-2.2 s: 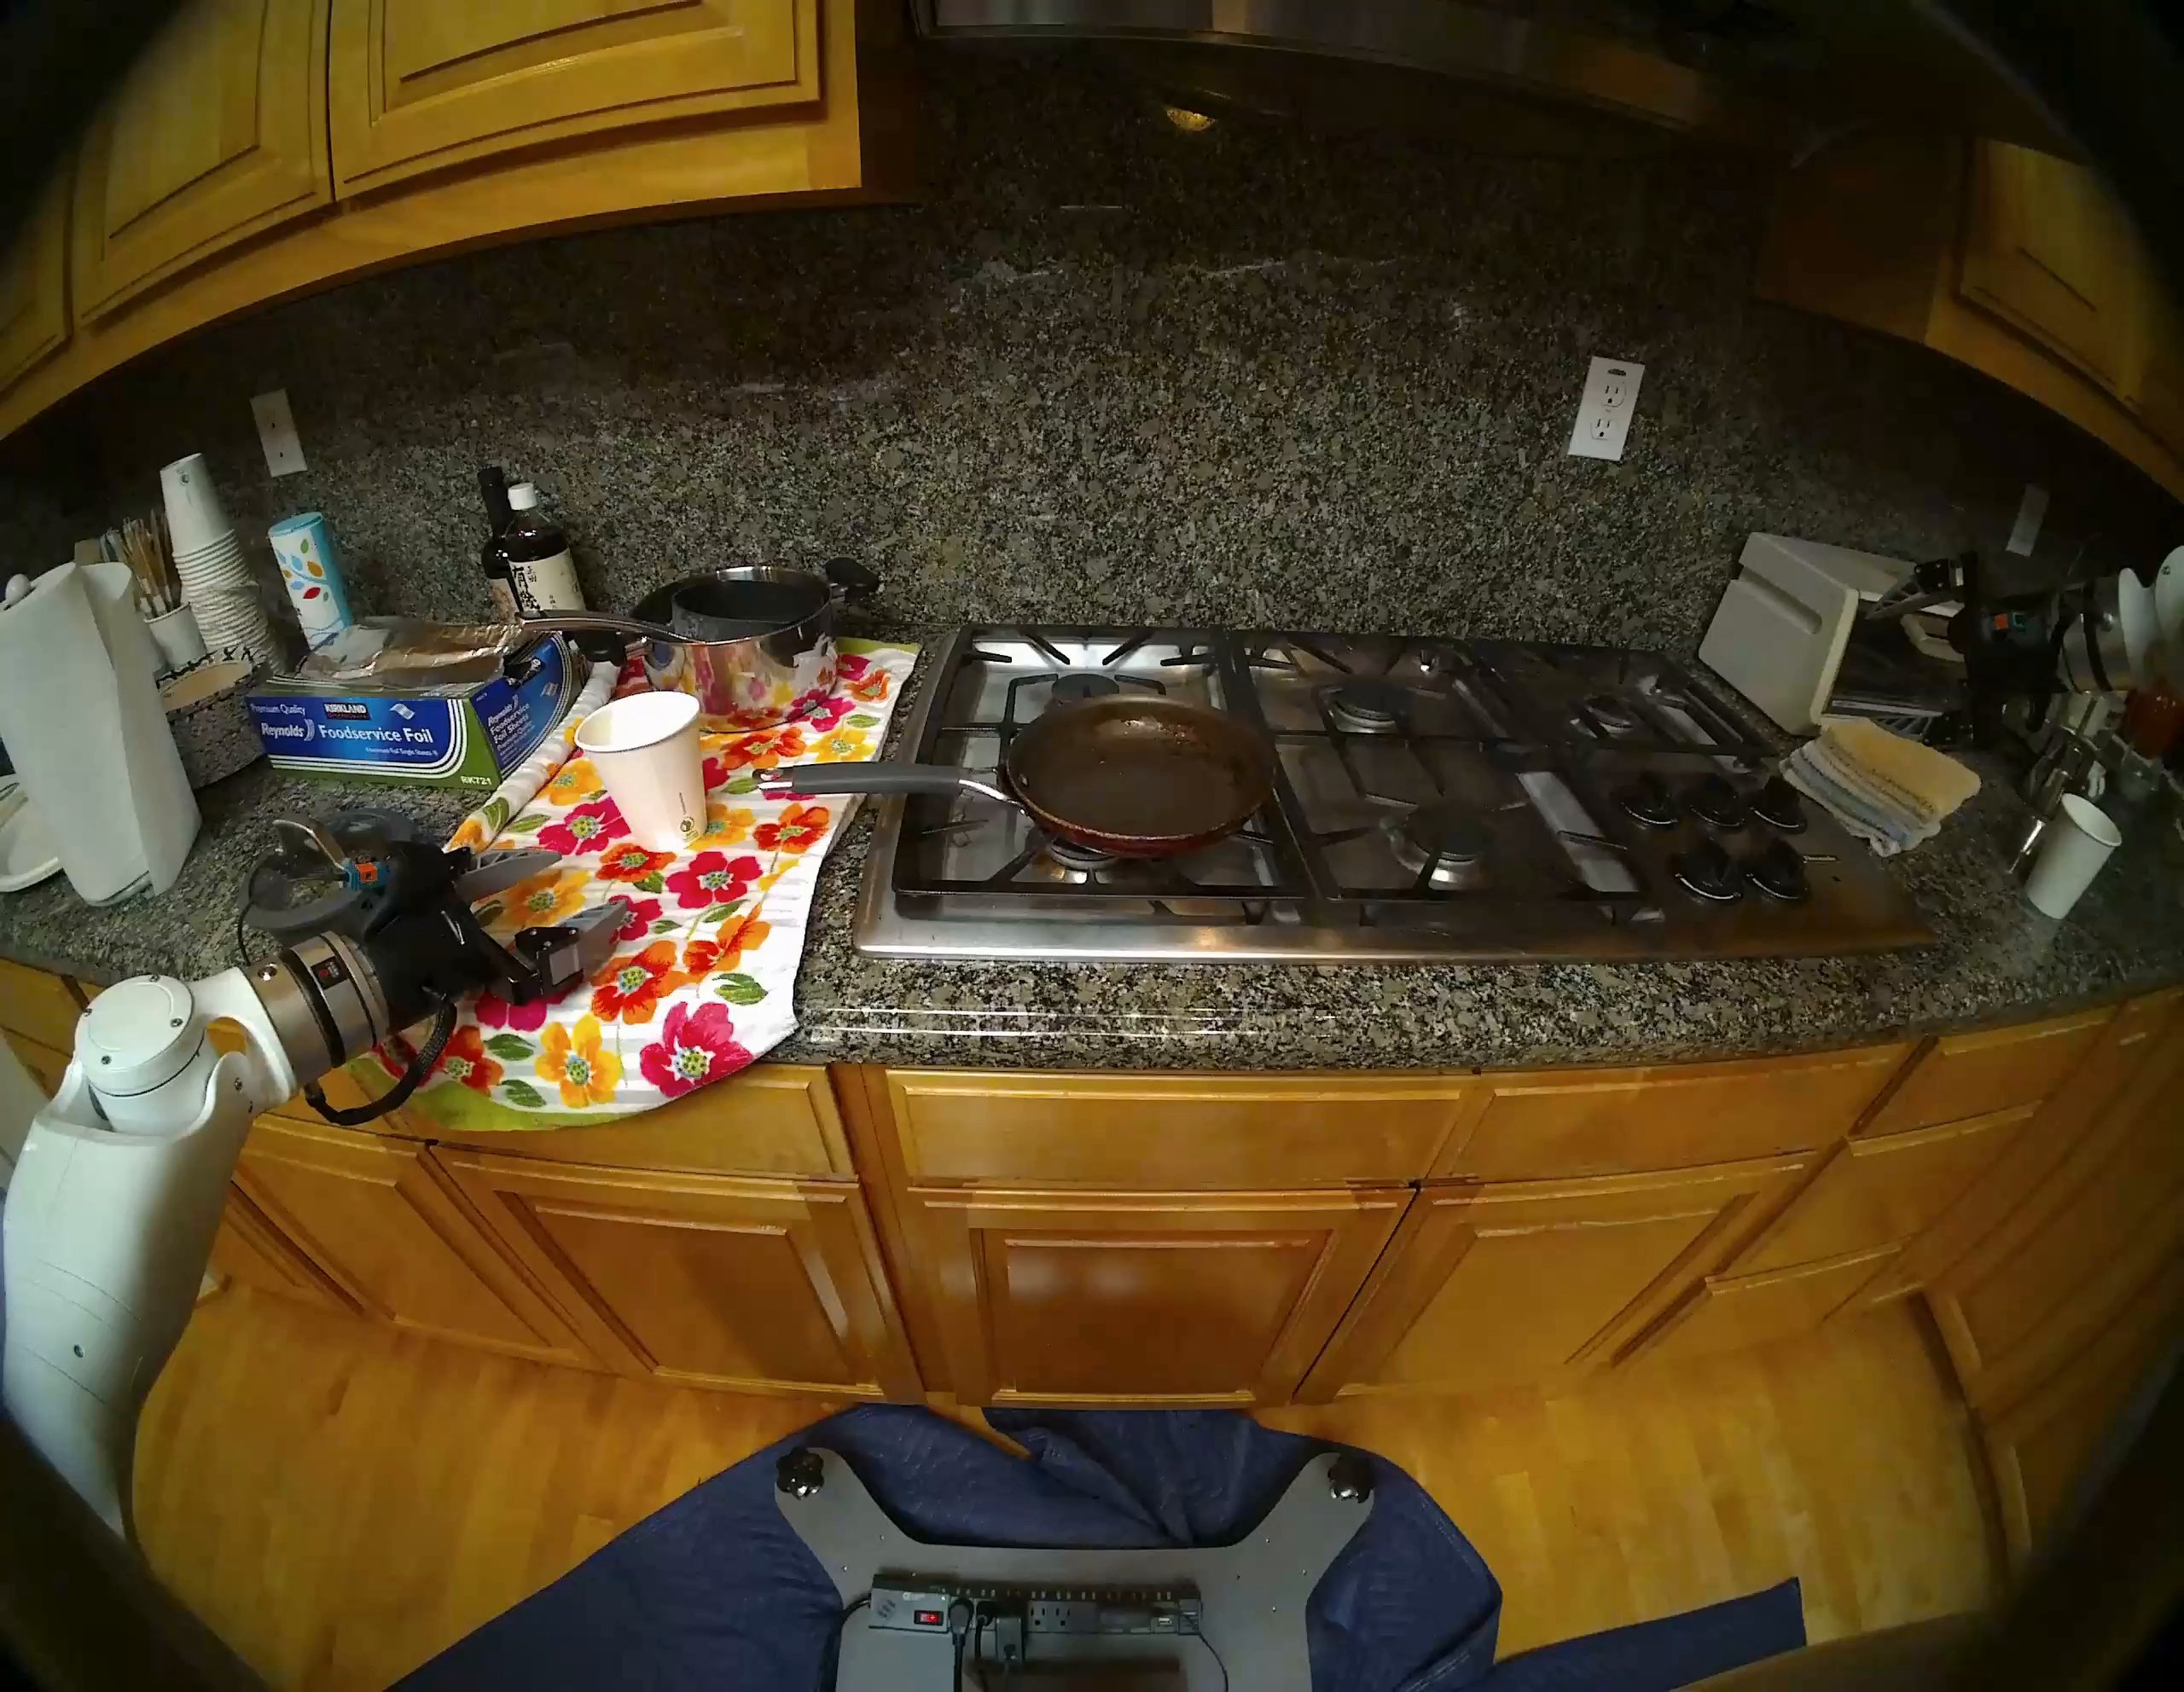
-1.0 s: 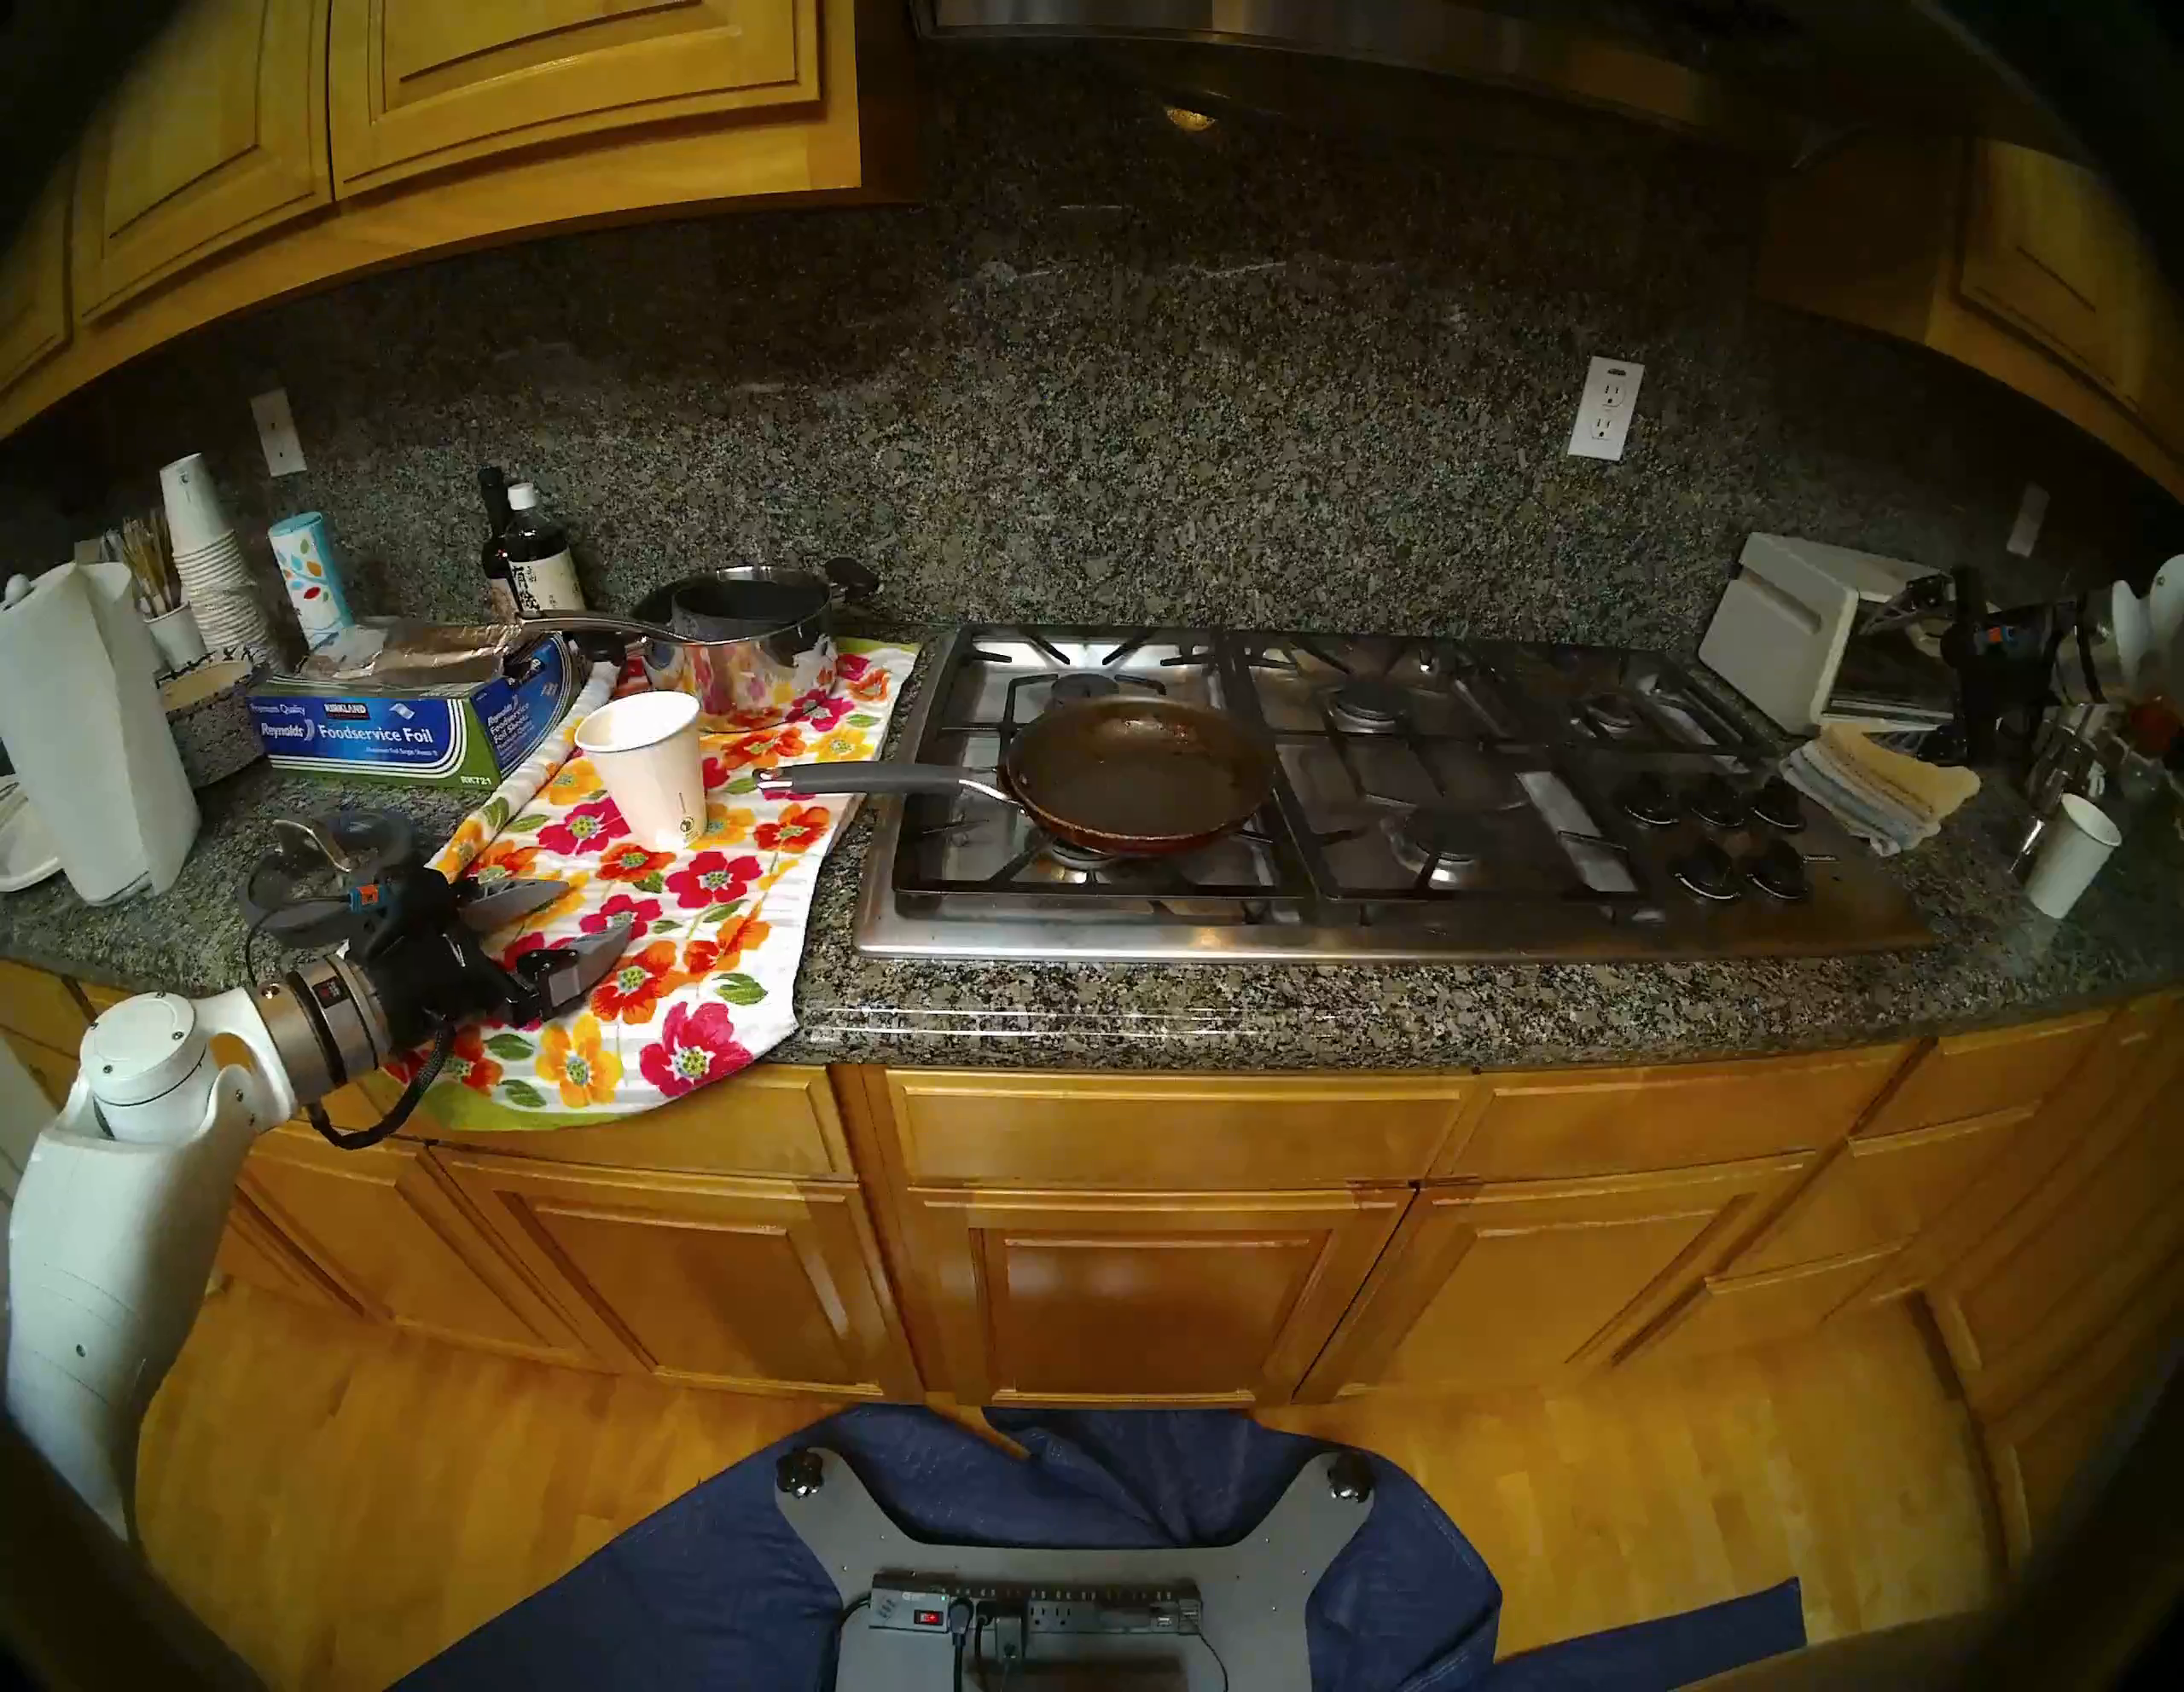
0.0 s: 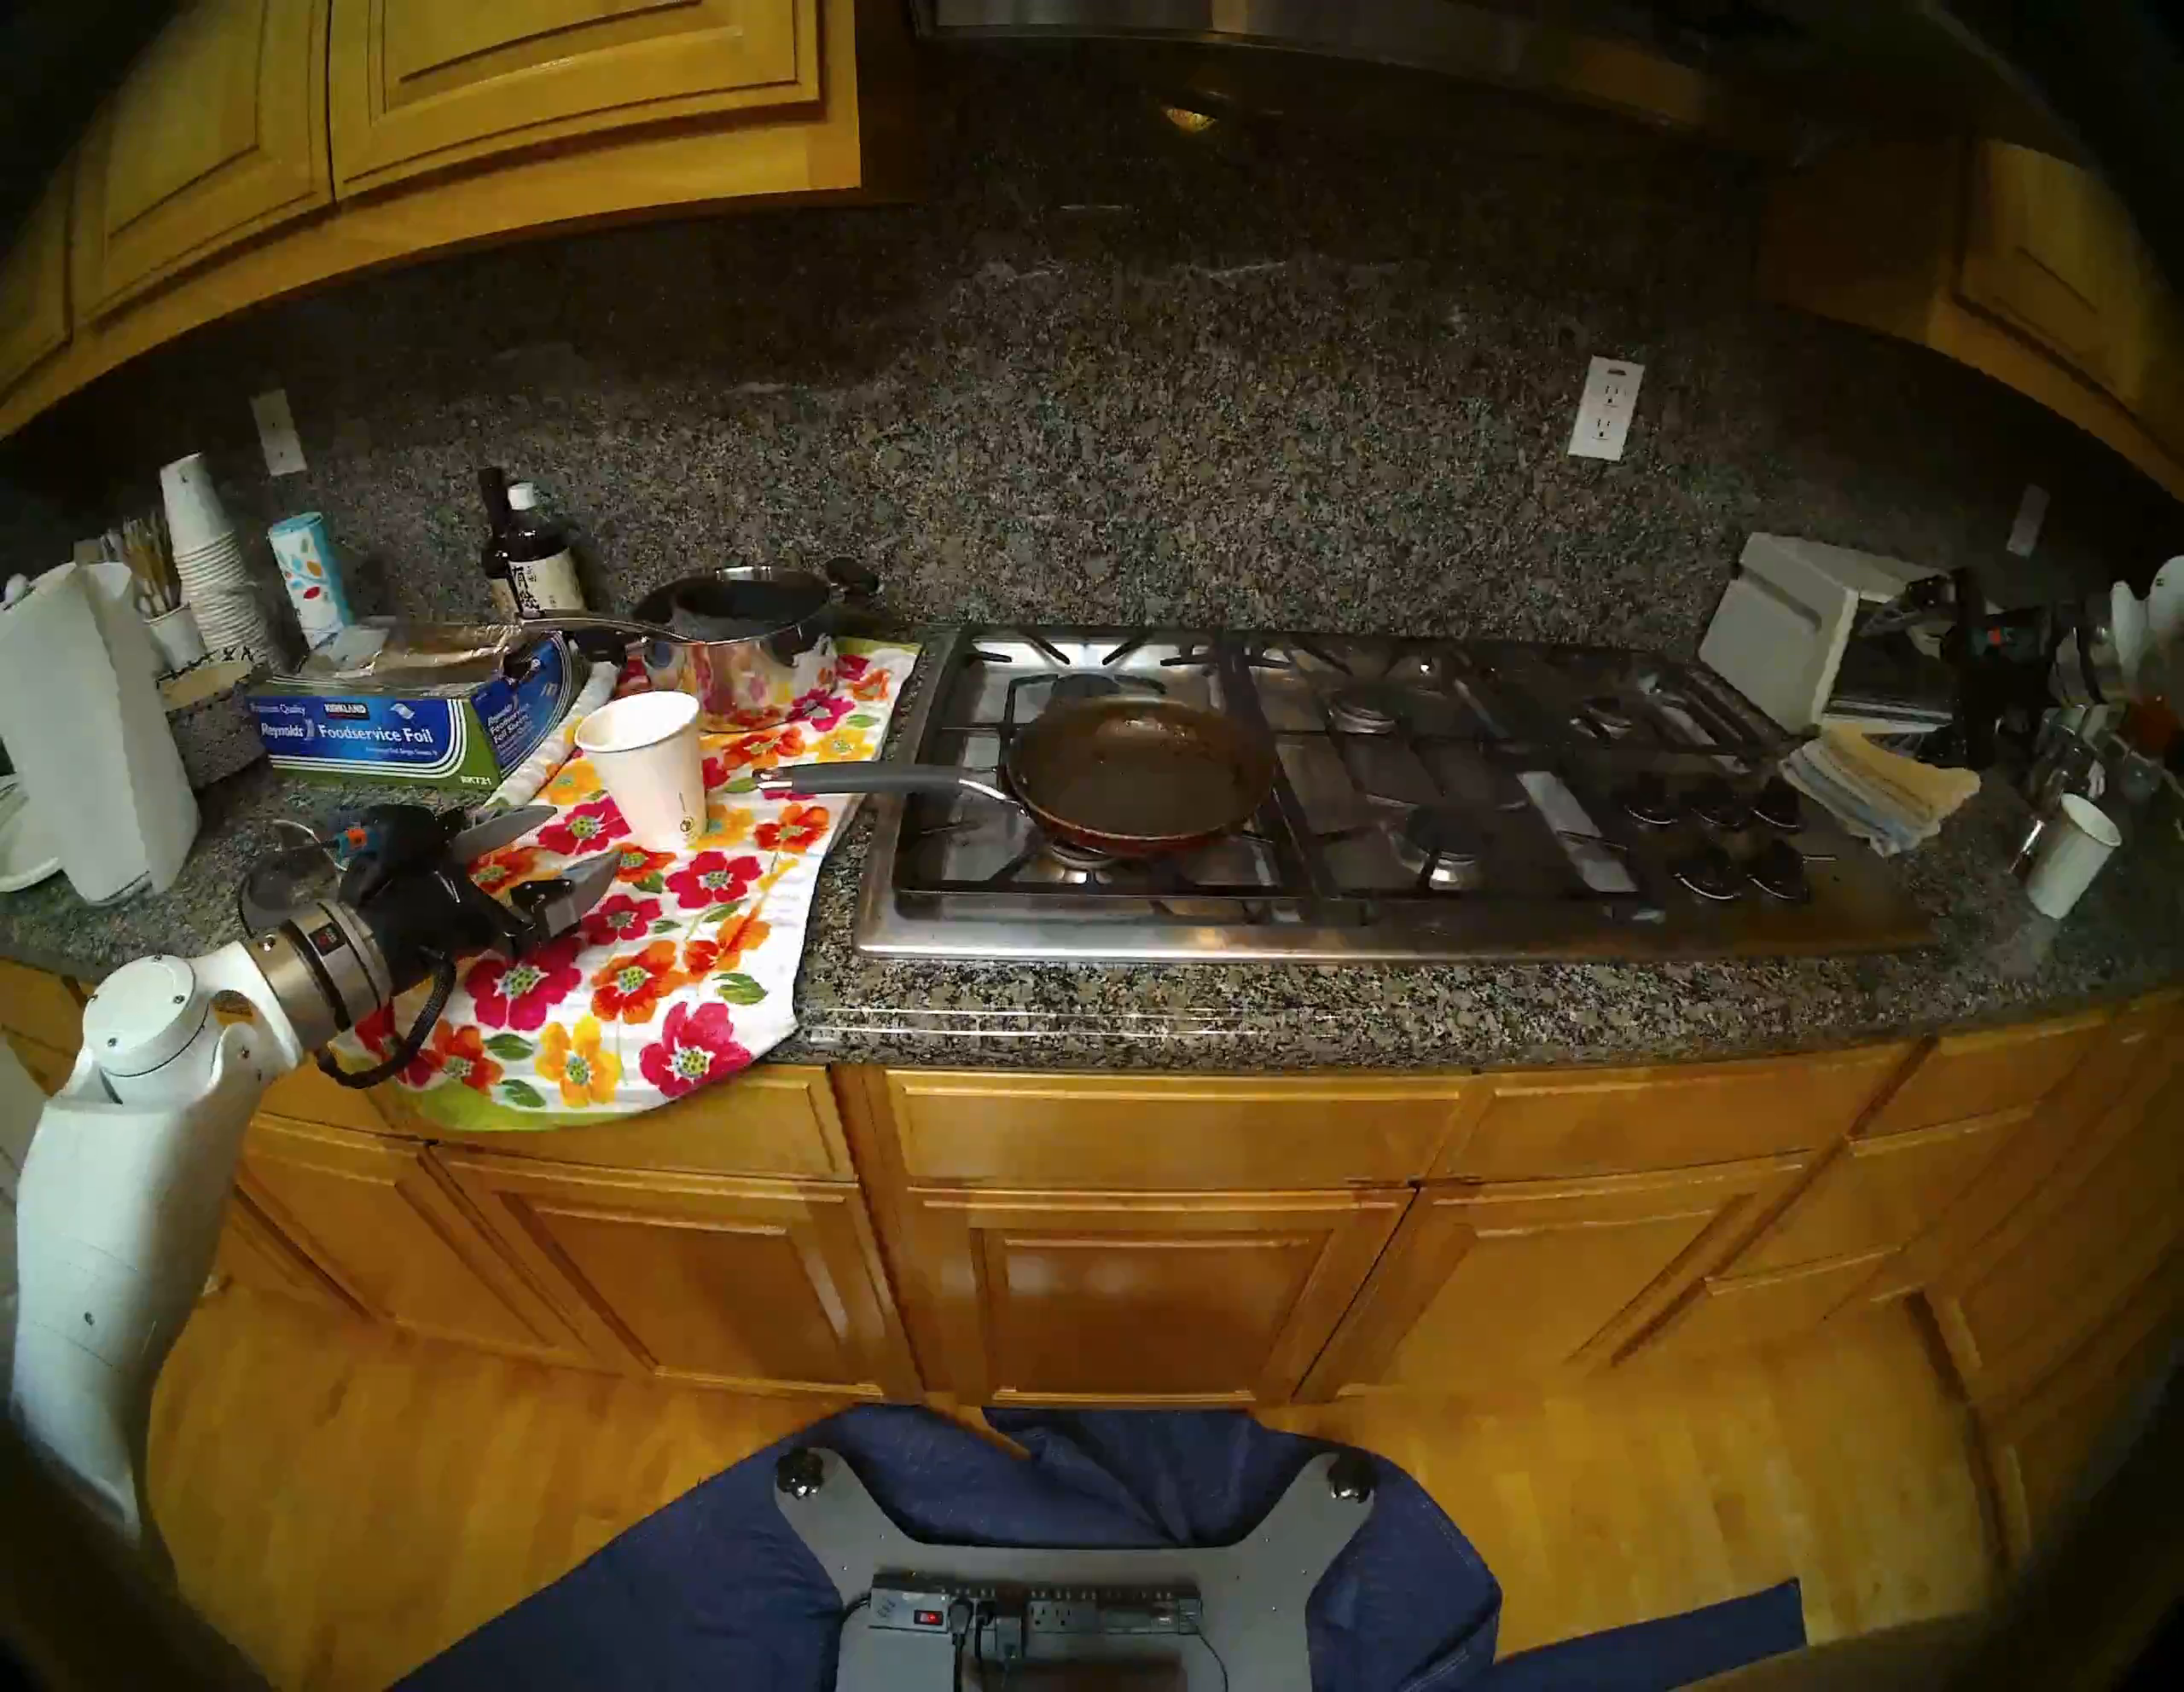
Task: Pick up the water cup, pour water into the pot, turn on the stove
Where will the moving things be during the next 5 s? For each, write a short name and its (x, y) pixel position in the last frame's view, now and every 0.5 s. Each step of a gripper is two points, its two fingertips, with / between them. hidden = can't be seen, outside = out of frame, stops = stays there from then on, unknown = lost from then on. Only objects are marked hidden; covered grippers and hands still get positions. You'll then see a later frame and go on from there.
left gripper: (556, 812)/(621, 856) (563, 778)/(635, 819) (567, 774)/(638, 812) (584, 760)/(652, 798) (590, 757)/(659, 798) (607, 753)/(678, 794) (625, 750)/(696, 791) (640, 747)/(711, 787) (647, 748)/(717, 785) (655, 751)/(712, 784) (654, 749)/(695, 776)

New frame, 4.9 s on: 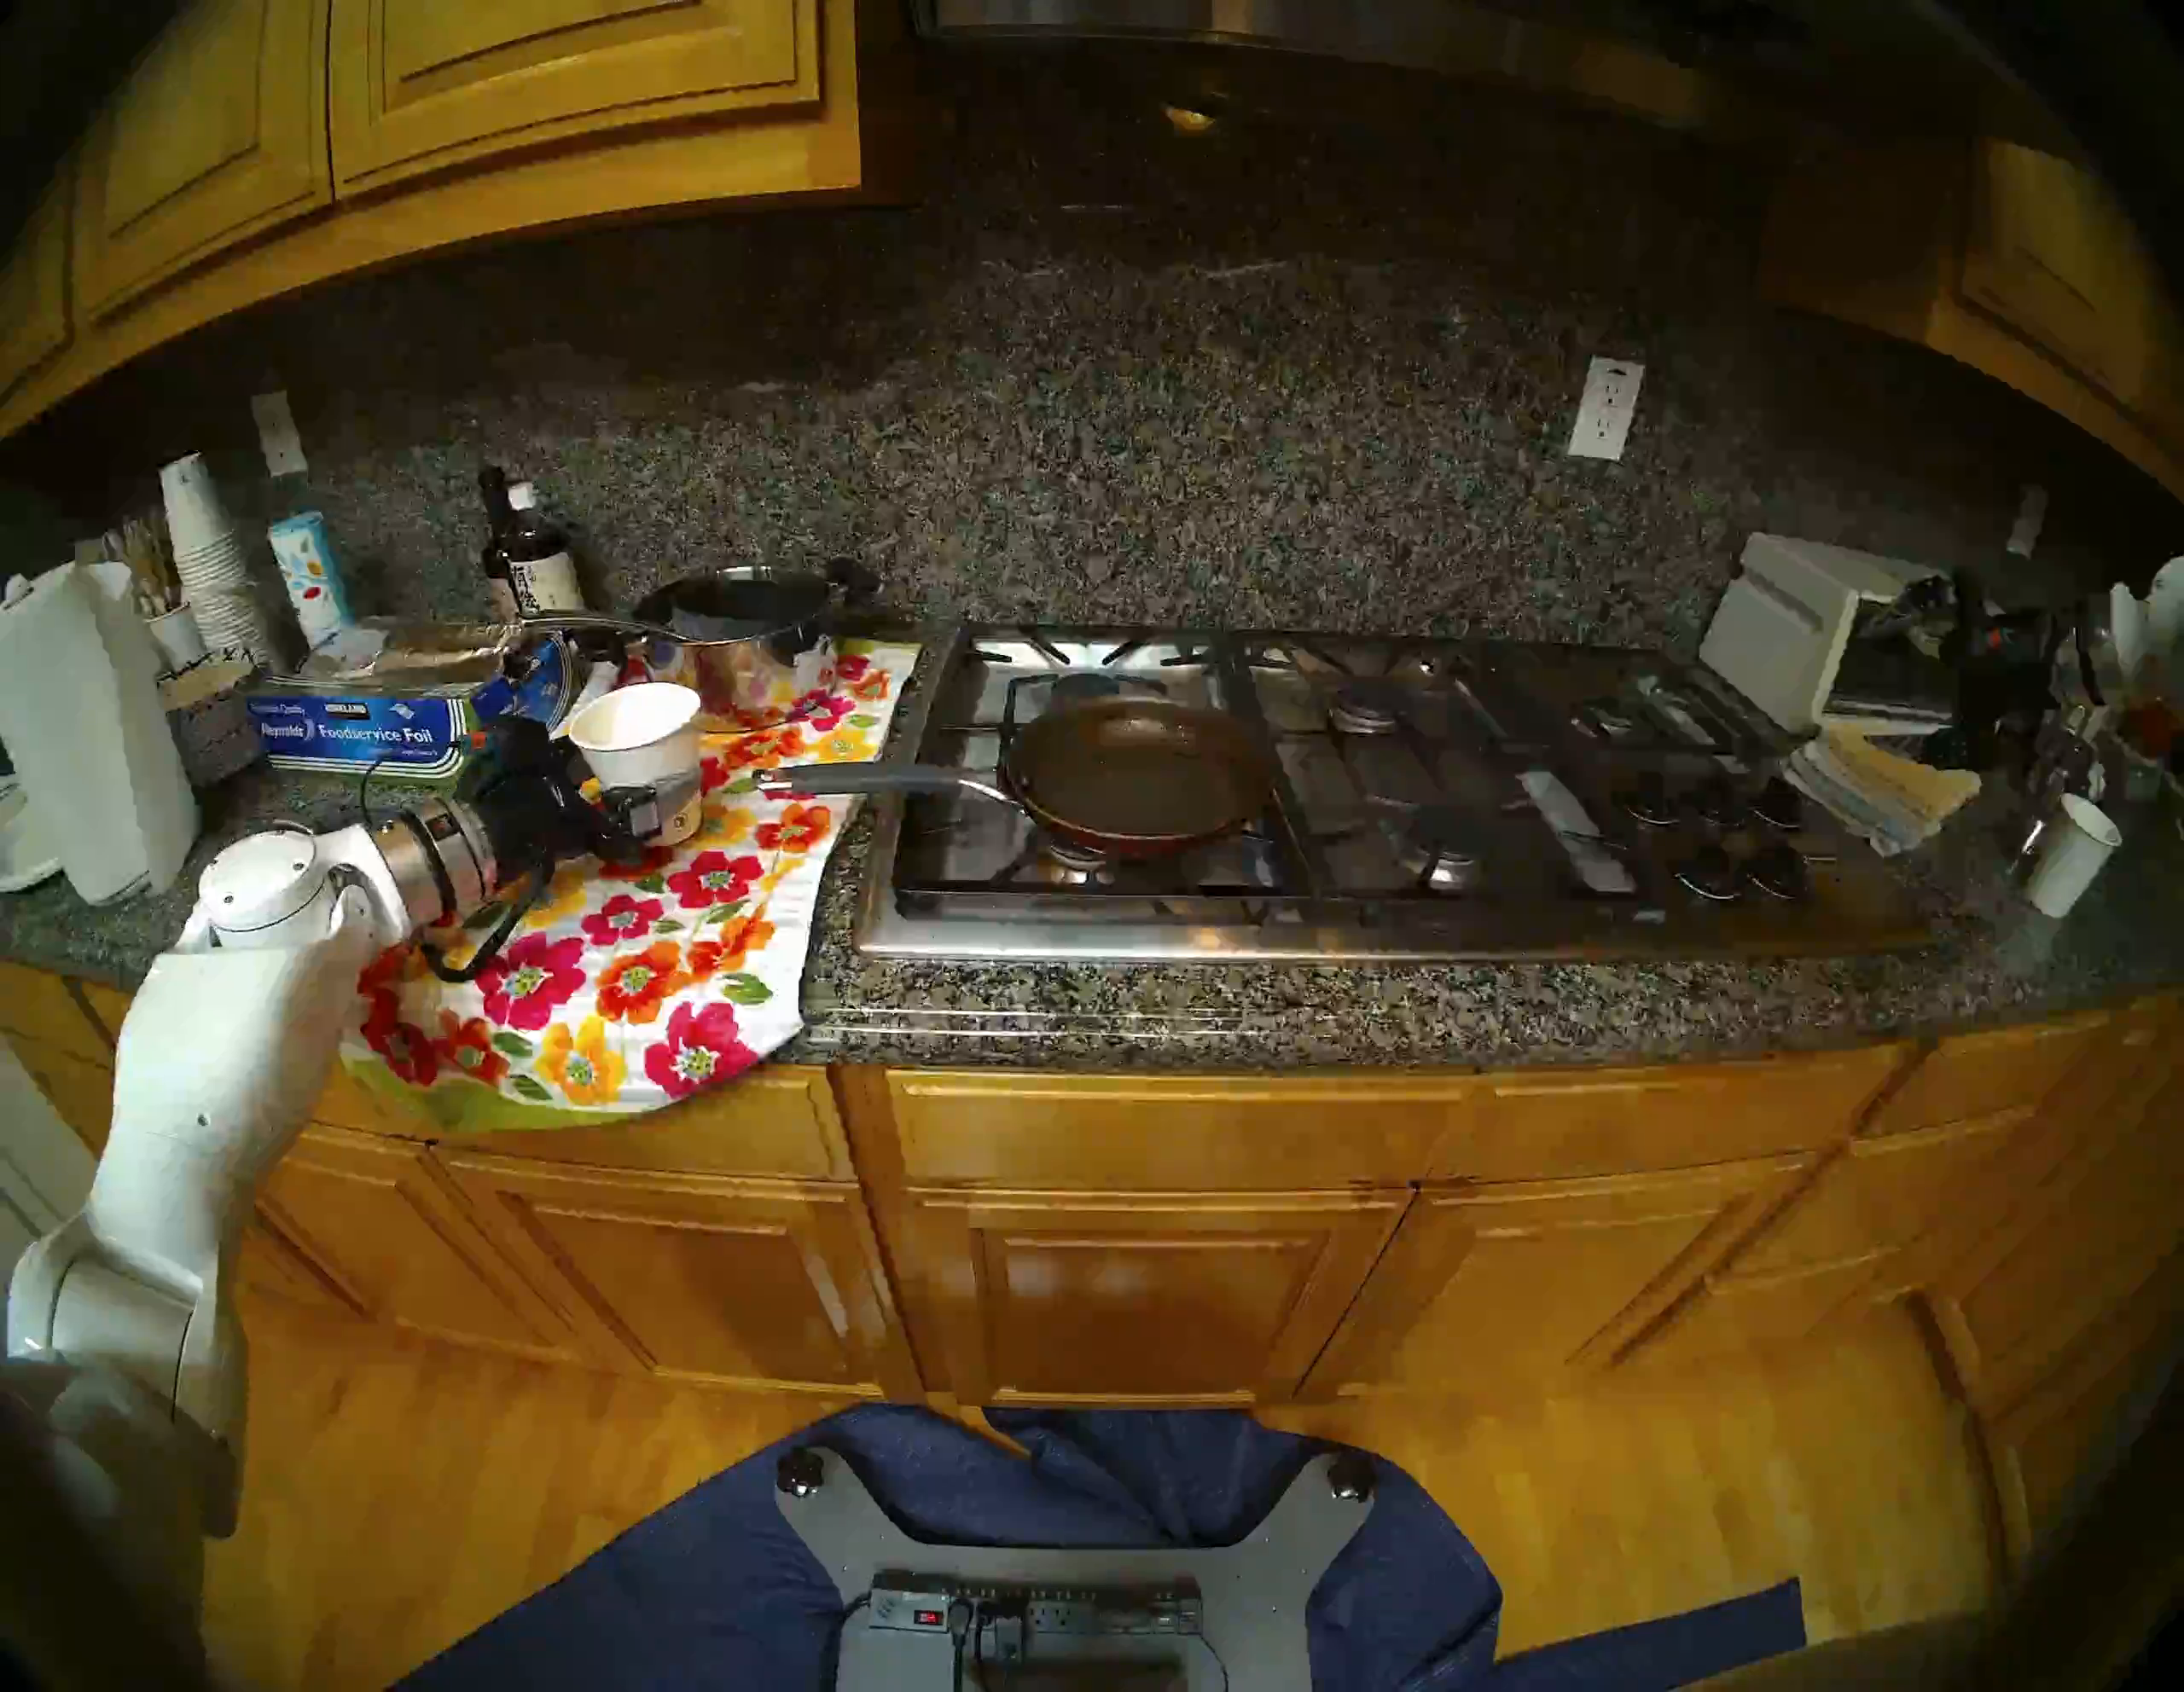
white paper cup: (645, 761) (635, 737) (648, 699) (709, 663) (772, 634) (826, 616) (880, 611) (935, 638) (968, 637) (979, 645) (983, 662)
left gripper: (655, 754)/(696, 781) (648, 730)/(689, 754) (665, 699)/(700, 727) (727, 668)/(760, 695) (792, 647)/(820, 674) (847, 628)/(873, 657) (901, 631)/(921, 665) (949, 655)/(973, 693) (974, 654)/(996, 692) (983, 661)/(1001, 699) (988, 677)/(1002, 716)

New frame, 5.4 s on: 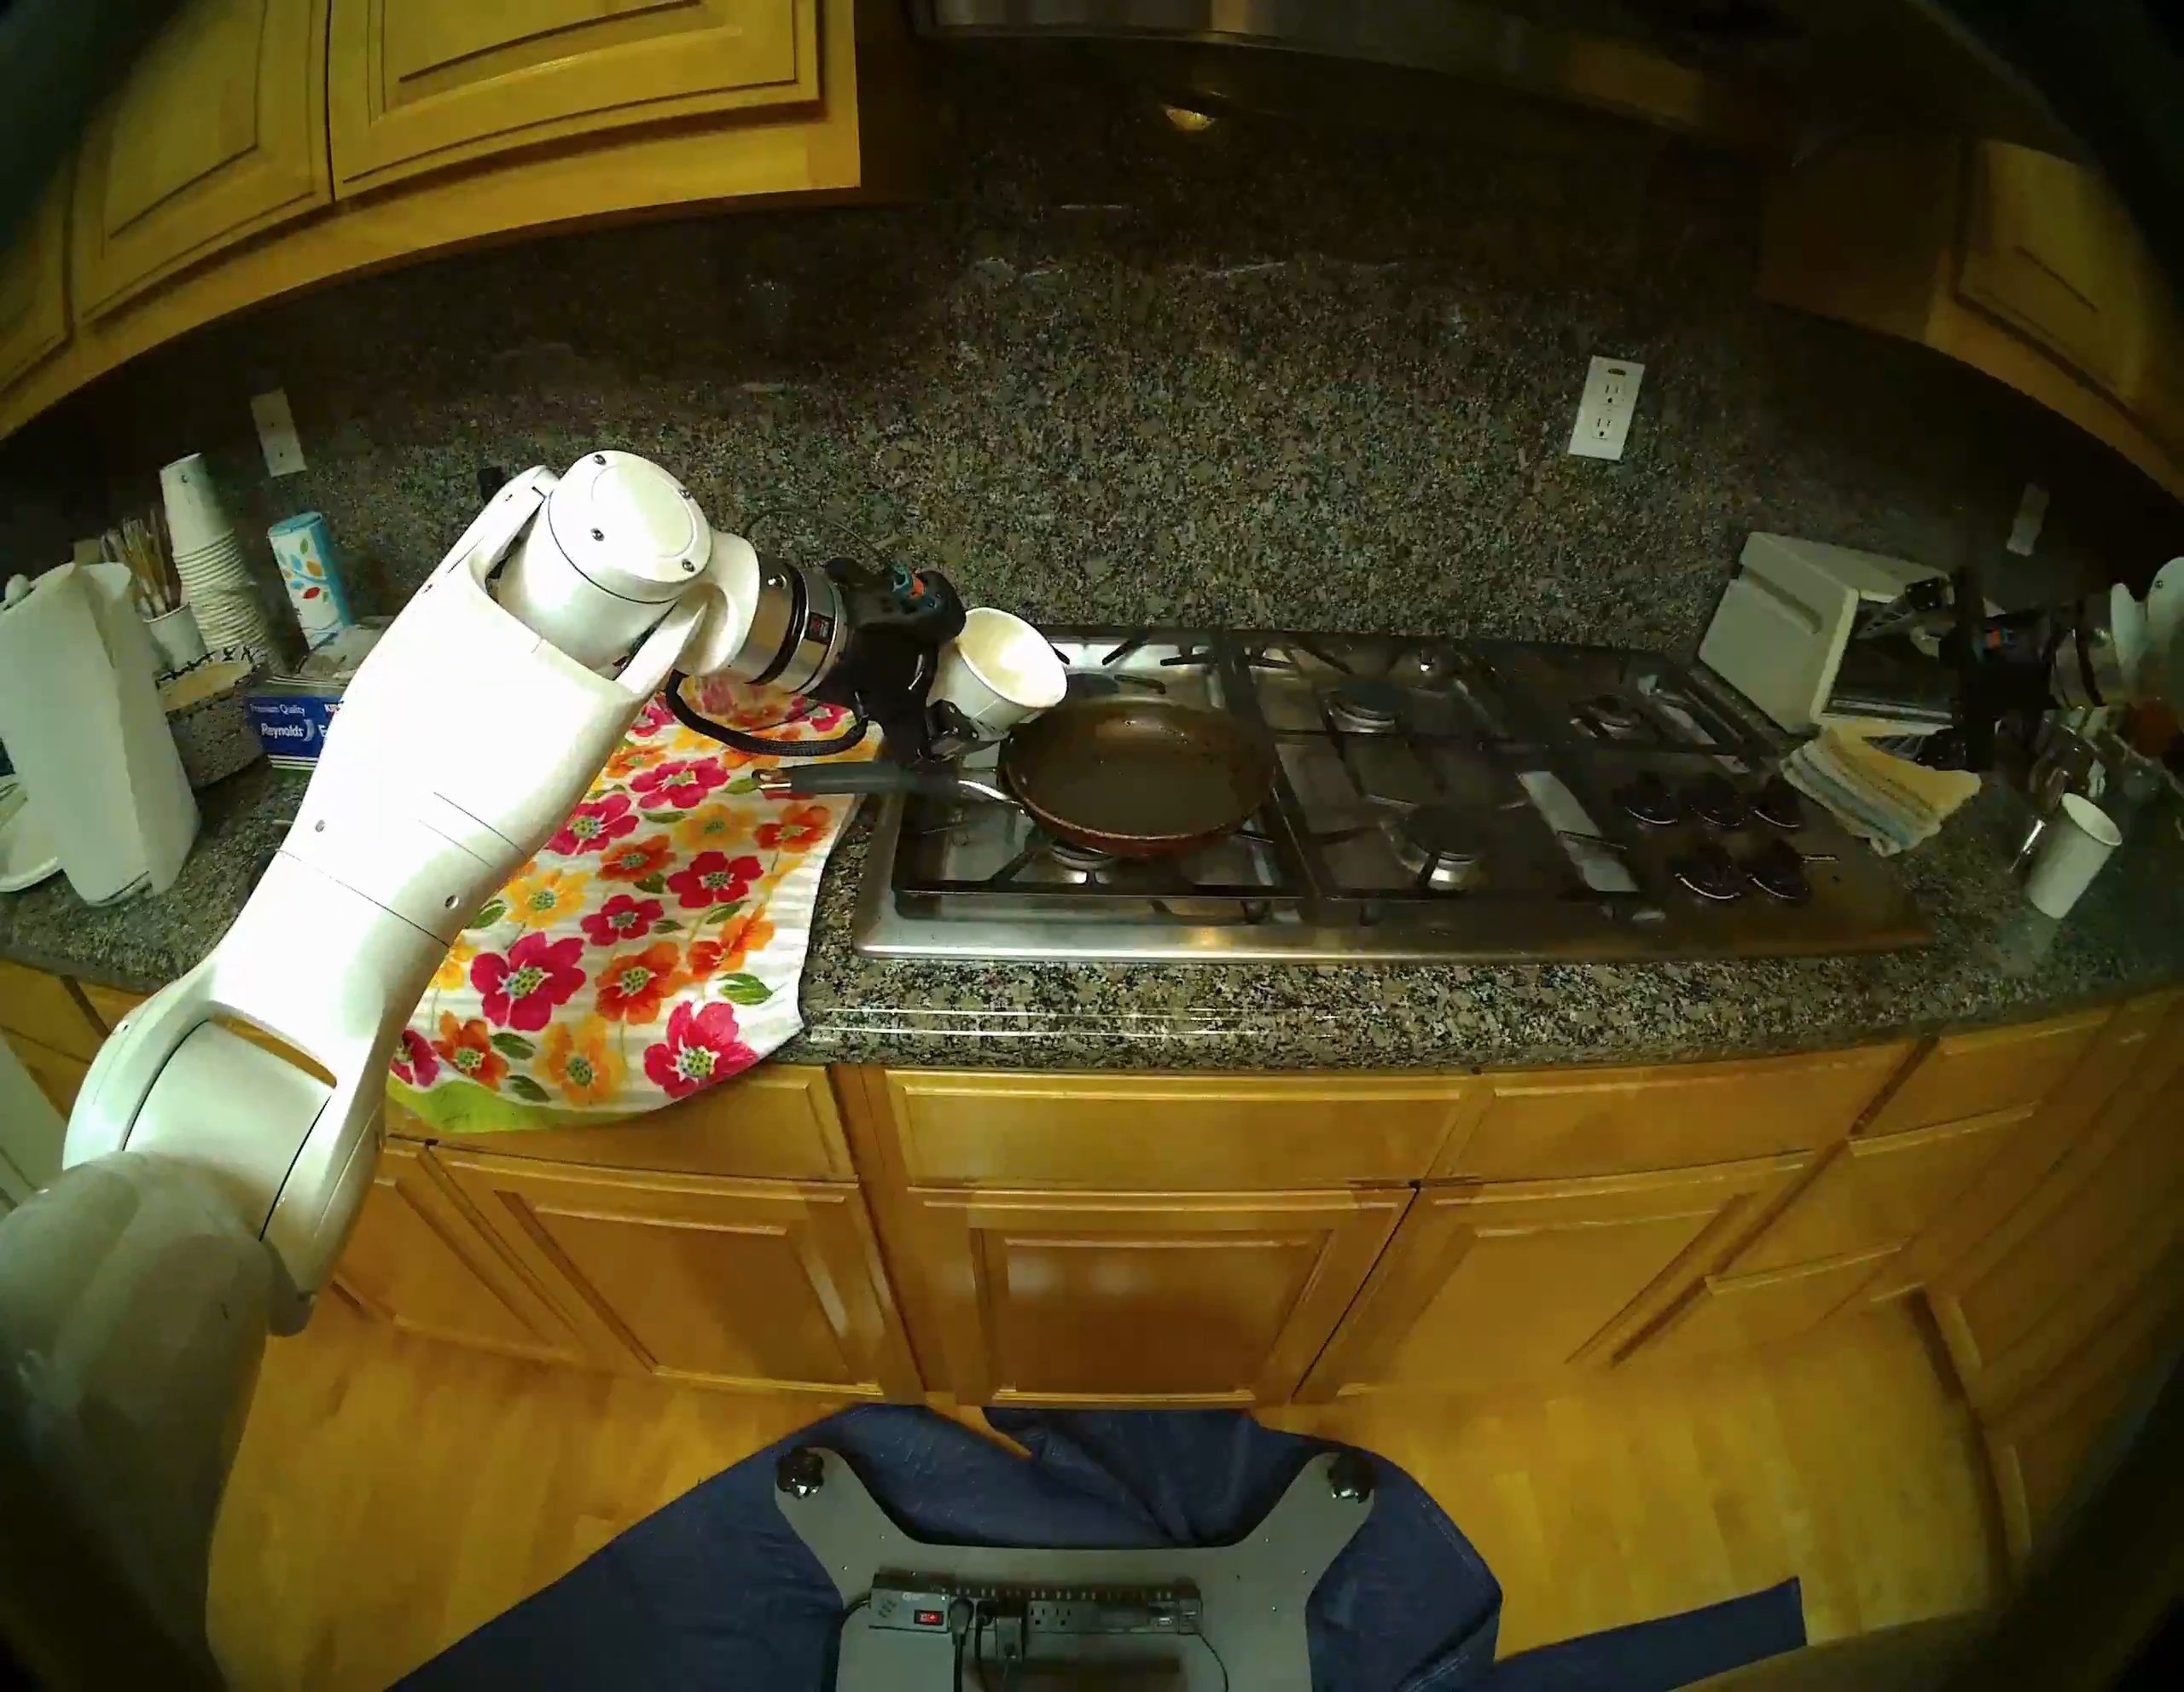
white paper cup: (986, 675) (1003, 665) (993, 669) (1007, 658) (1020, 648) (1034, 648) (1037, 655) (1041, 658) (1041, 655) (1041, 652) (1030, 638)
left gripper: (993, 689)/(1003, 730) (1007, 672)/(1014, 716) (1003, 665)/(1003, 720) (1019, 648)/(1015, 711) (1034, 631)/(1027, 703) (1051, 628)/(1041, 703) (1058, 634)/(1041, 710) (1061, 645)/(1037, 710) (1061, 652)/(1034, 706) (1061, 658)/(1031, 699) (1053, 643)/(1025, 689)

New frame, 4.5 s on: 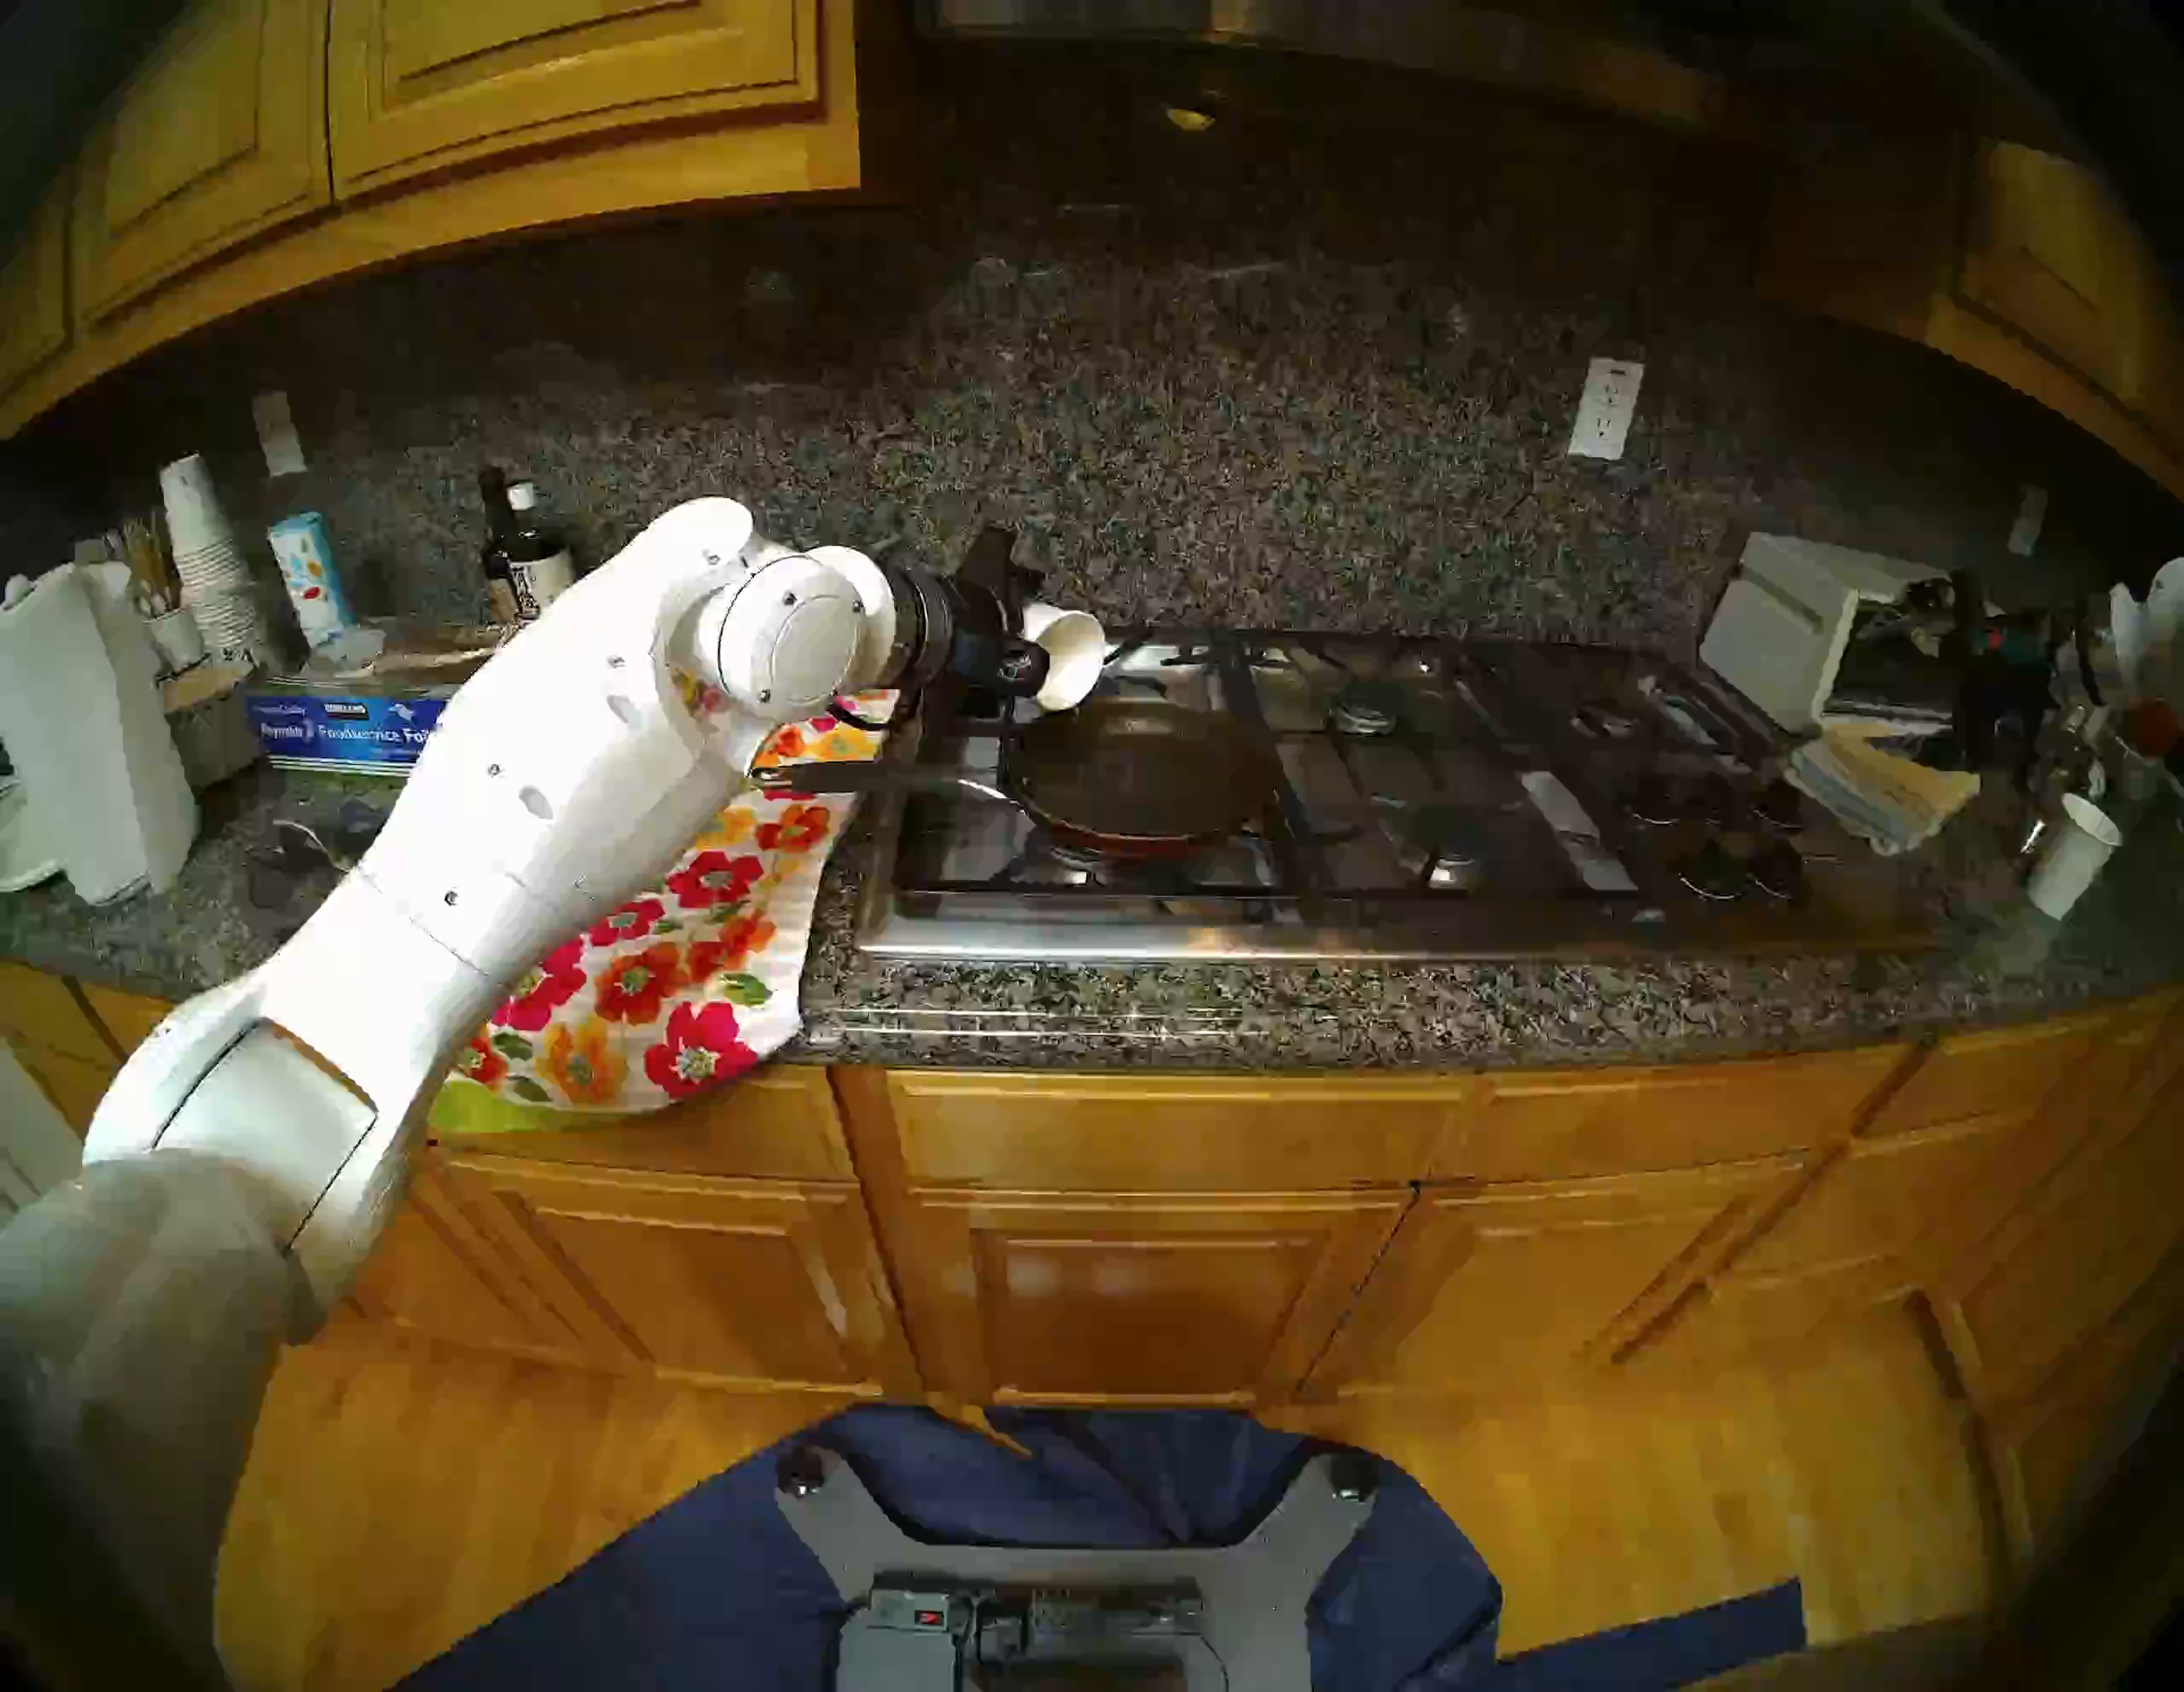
white paper cup: (1041, 652) (1030, 638) (1020, 625) (978, 596) (890, 563) (804, 615) (717, 668) (659, 716) (642, 754) (624, 774) (618, 785)
left gripper: (1061, 658)/(1031, 699) (1053, 643)/(1025, 689) (1046, 627)/(1020, 678) (1002, 590)/(986, 652) (907, 548)/(909, 620) (821, 610)/(831, 668) (734, 672)/(753, 715) (675, 729)/(702, 761) (656, 770)/(690, 797) (645, 781)/(679, 805) (611, 795)/(682, 832)

